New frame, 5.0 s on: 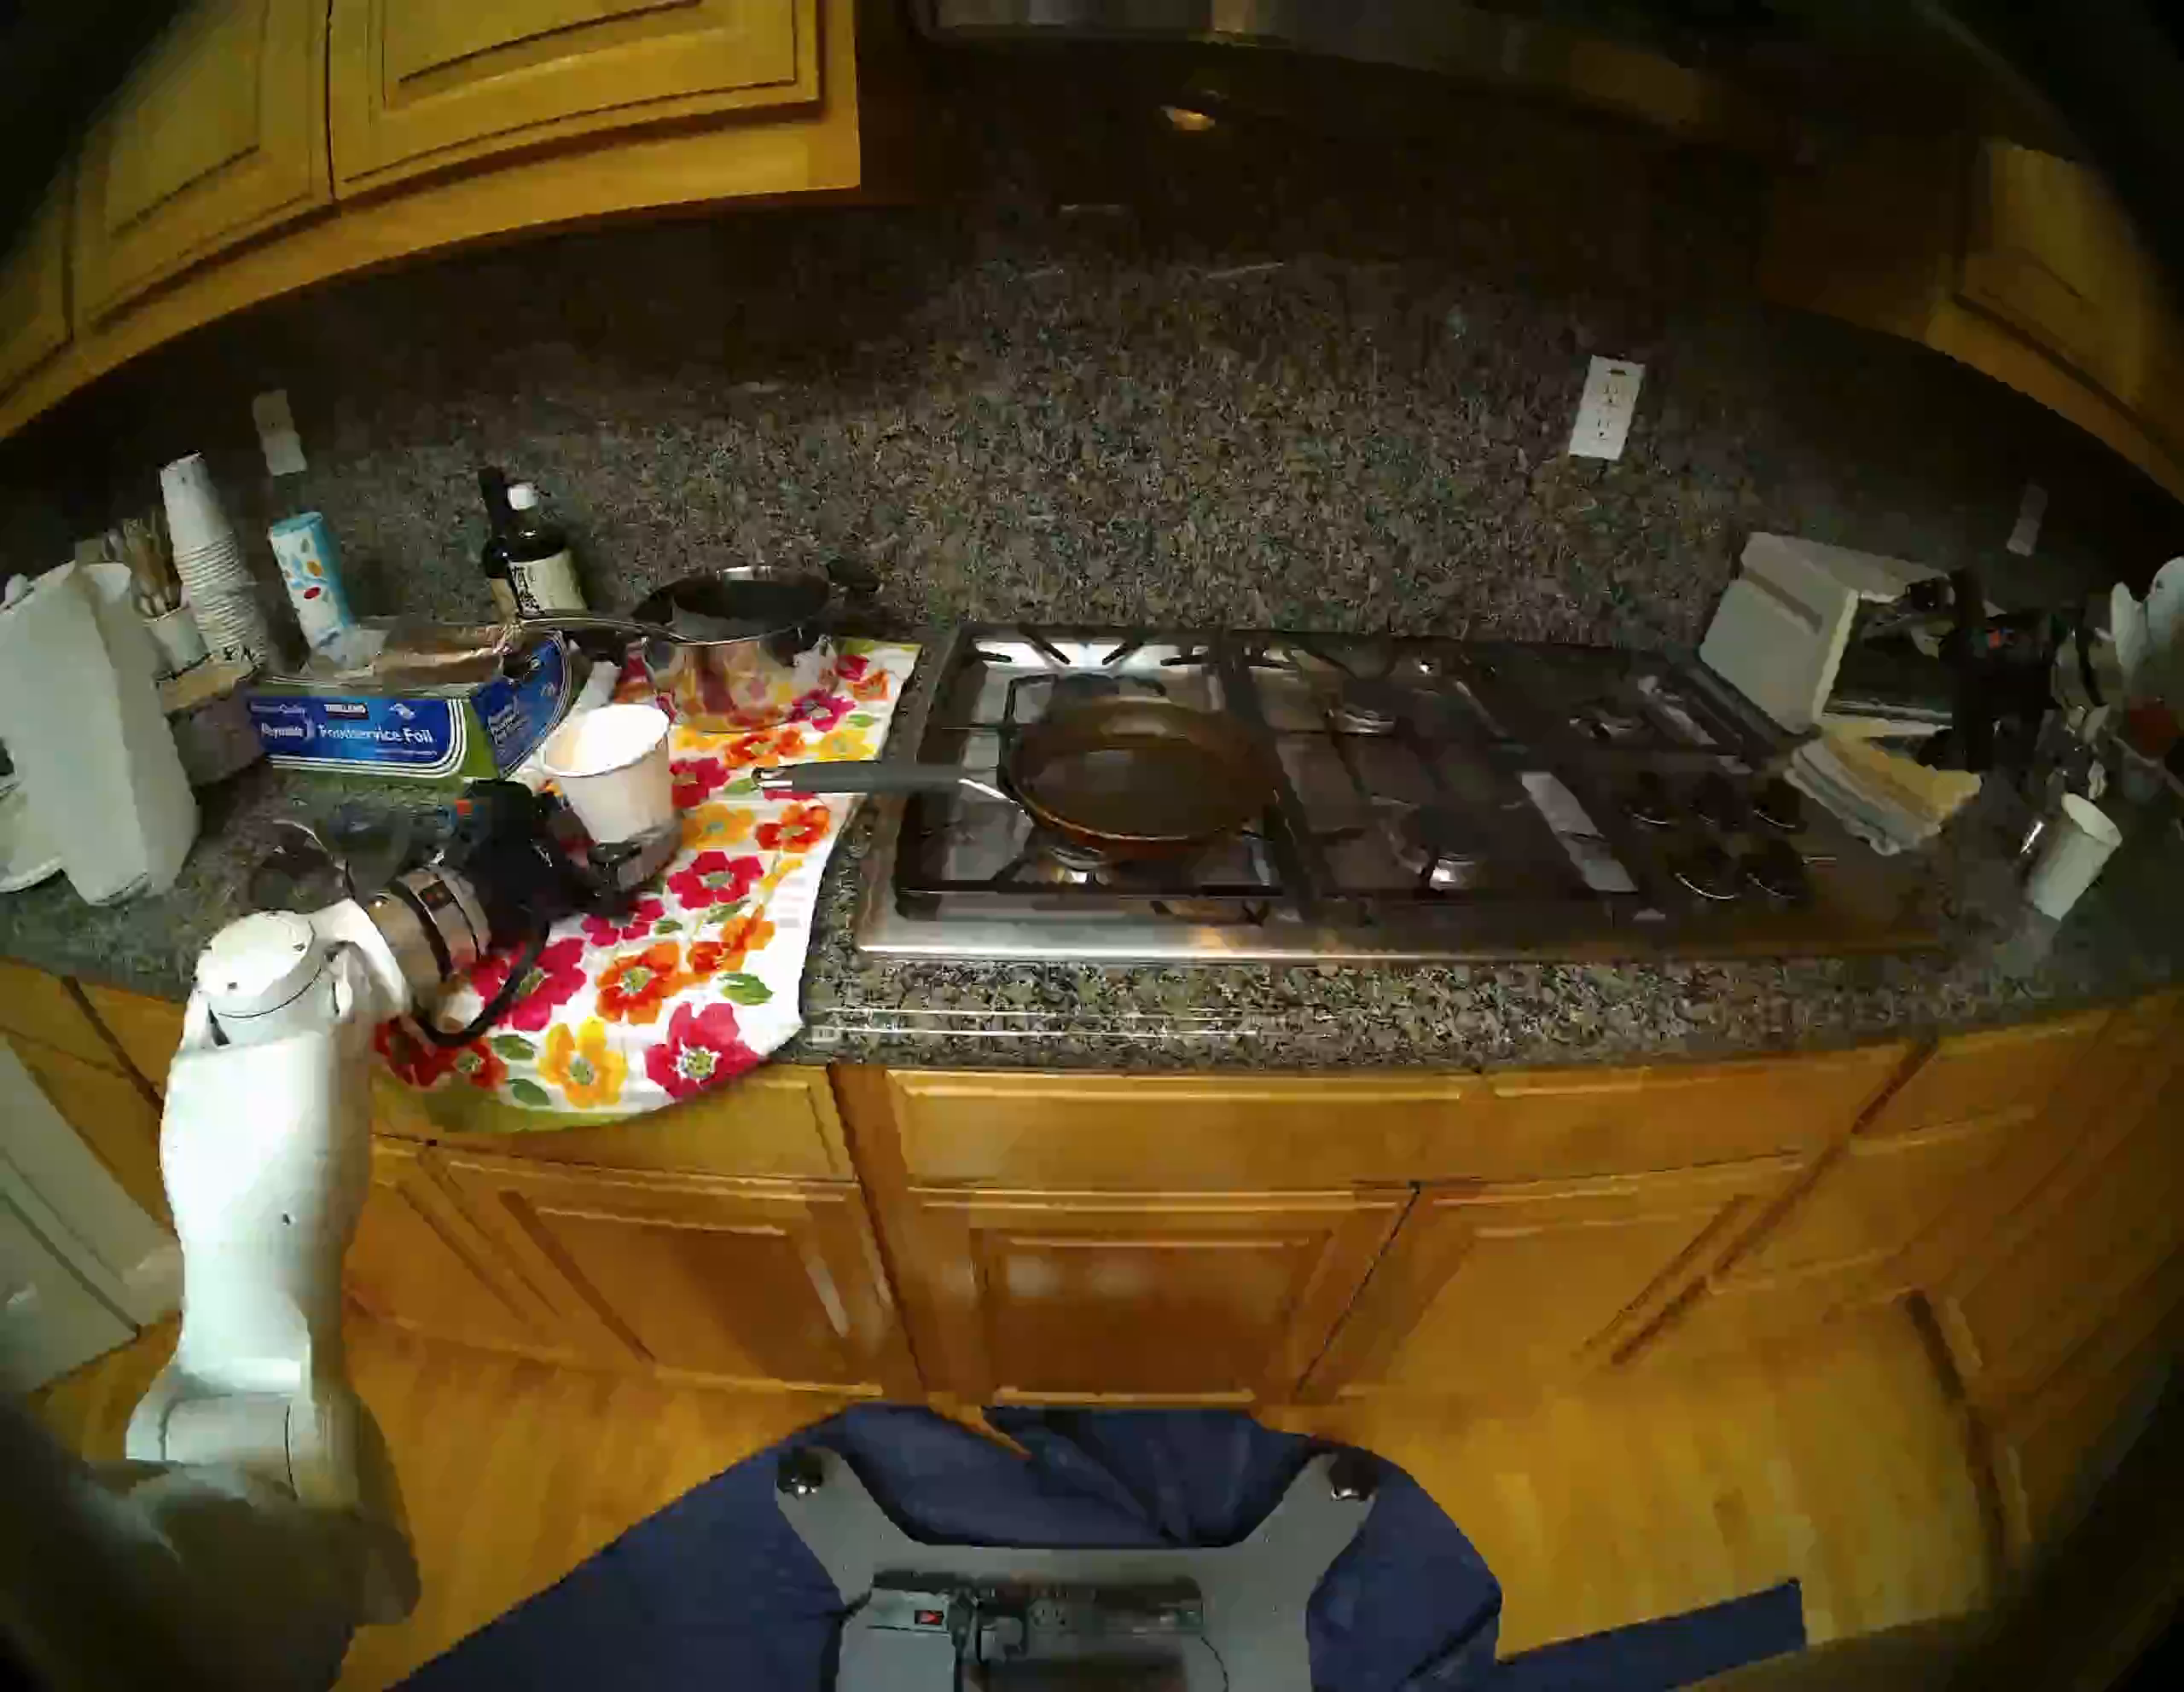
left gripper: (611, 795)/(682, 832) (604, 788)/(693, 829) (601, 788)/(689, 829) (596, 793)/(682, 836) (586, 799)/(668, 846) (572, 807)/(649, 857) (559, 814)/(630, 868) (545, 821)/(611, 878) stops

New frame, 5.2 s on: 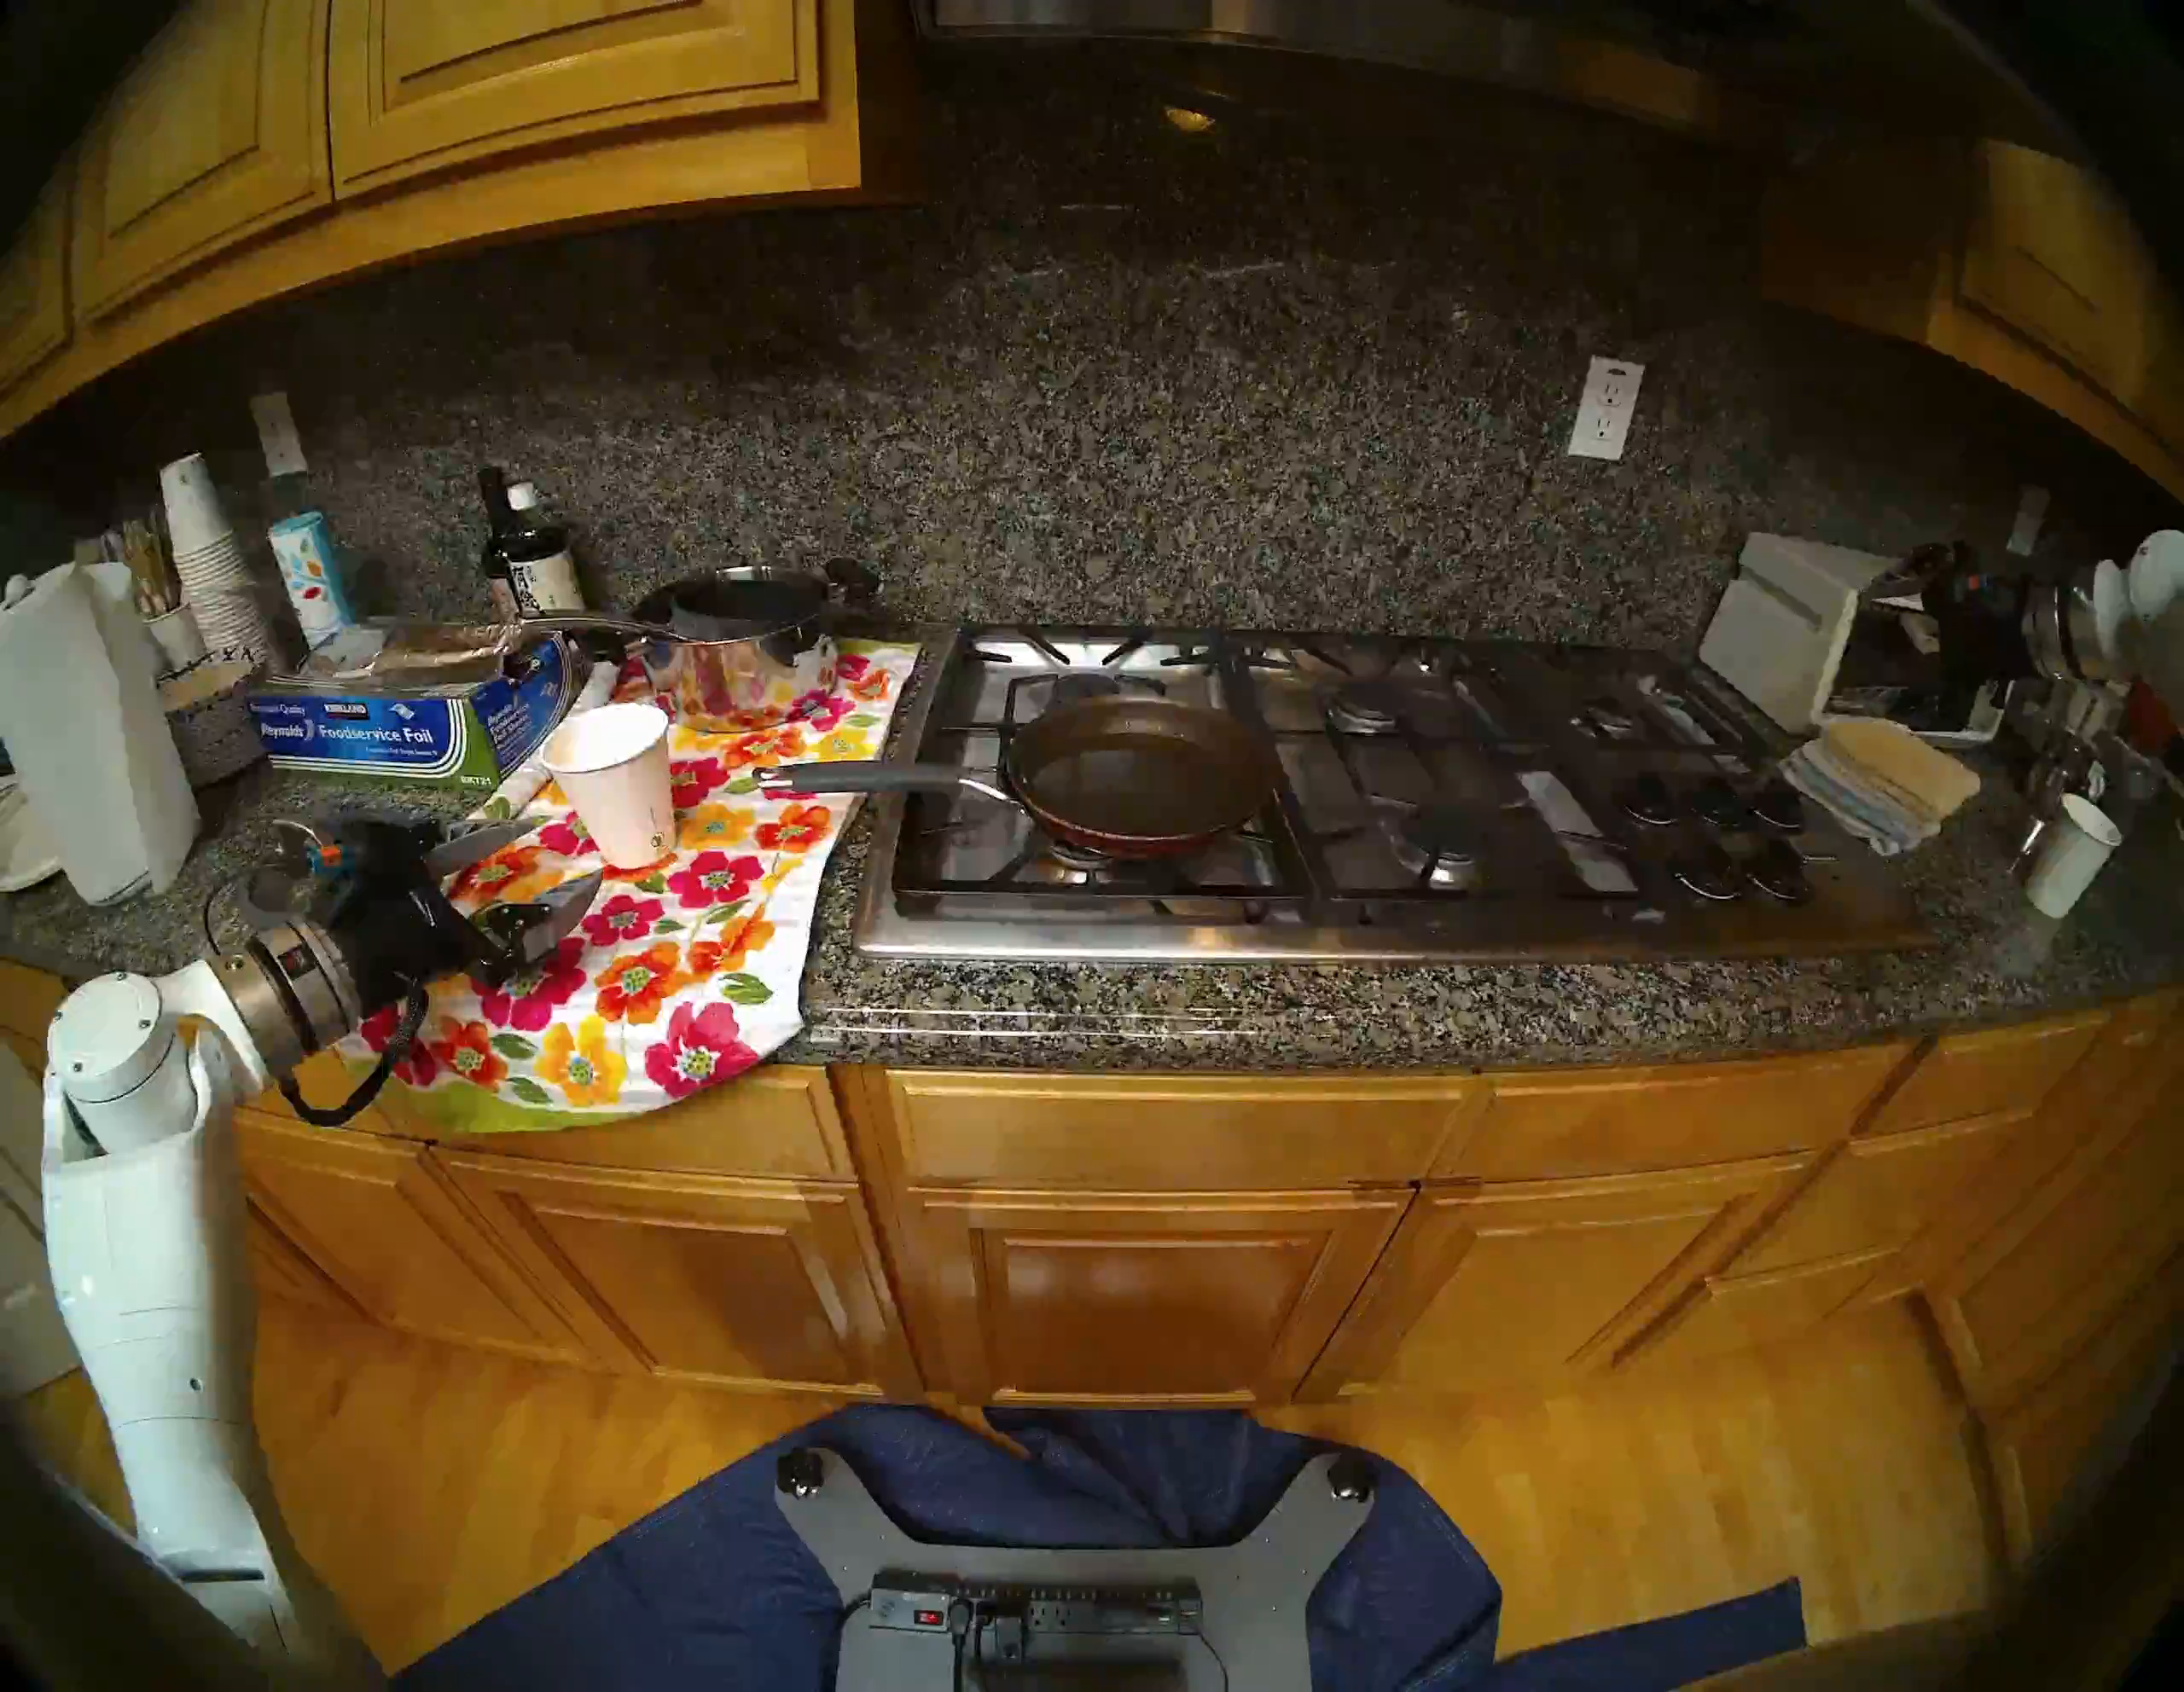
right gripper: (1863, 600)/(1846, 699) (1856, 597)/(1839, 686) (1850, 597)/(1833, 679) (1836, 614)/(1816, 693) (1827, 642)/(1807, 716) (1814, 668)/(1791, 738) (1792, 693)/(1765, 756) (1767, 726)/(1742, 780) (1735, 780)/(1729, 823) (1724, 788)/(1708, 839) (1713, 788)/(1699, 836)

